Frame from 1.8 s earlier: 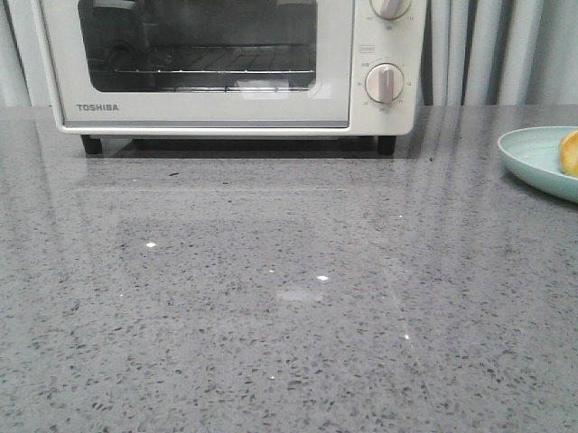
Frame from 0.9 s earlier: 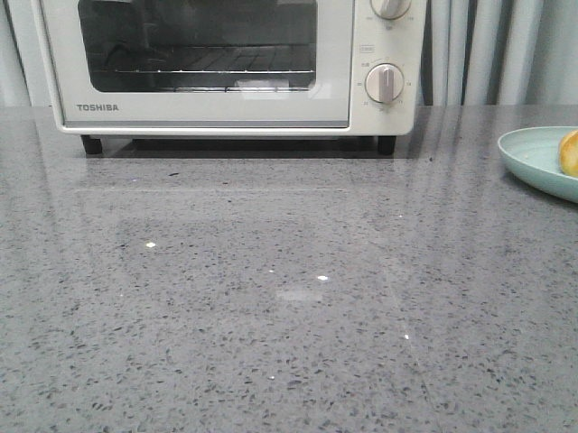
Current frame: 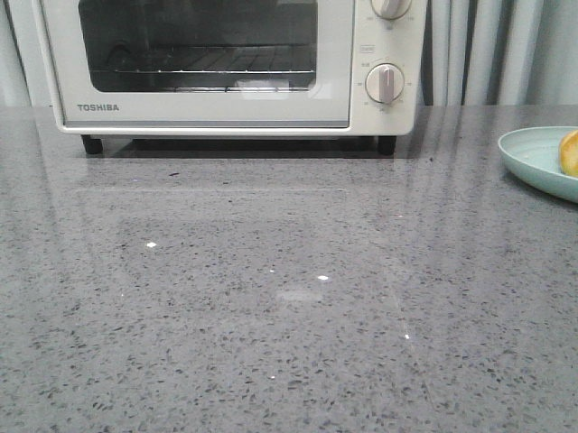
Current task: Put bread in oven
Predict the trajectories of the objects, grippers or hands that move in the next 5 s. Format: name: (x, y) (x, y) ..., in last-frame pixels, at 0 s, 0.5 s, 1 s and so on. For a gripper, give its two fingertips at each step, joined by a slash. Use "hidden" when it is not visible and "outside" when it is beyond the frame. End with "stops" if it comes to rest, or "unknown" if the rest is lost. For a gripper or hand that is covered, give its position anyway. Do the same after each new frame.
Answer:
oven door with glass window: (199, 56) (199, 56) (199, 56) (199, 56) (199, 56) (196, 55) (192, 54) (187, 107) (183, 160) stops

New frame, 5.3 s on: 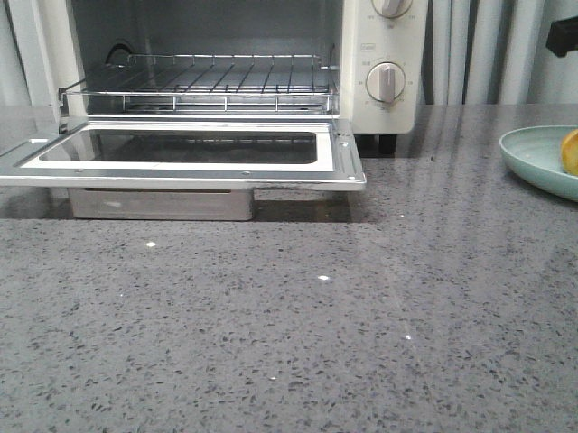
golden croissant: (574, 152) (574, 152) hidden hidden (415, 5) (277, 7) (216, 24) (232, 33) (225, 53) (224, 52) (229, 55)
black gripper: (554, 47)/(573, 41) (547, 74)/(570, 67) outside outside outside outside (143, 14)/(201, 18) (179, 29)/(228, 26) (177, 58)/(222, 48) (172, 52)/(217, 45) (158, 29)/(199, 38)

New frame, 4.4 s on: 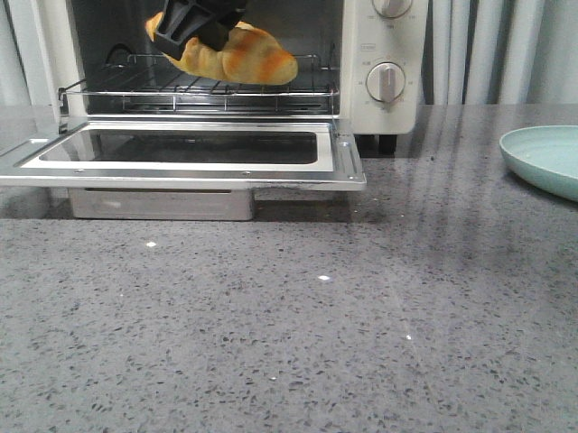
golden croissant: (223, 51) (228, 55) (233, 58) stops
black gripper: (175, 57)/(220, 47) (161, 34)/(203, 40) (147, 11)/(185, 32) outside outside outside outside outside outside outside outside

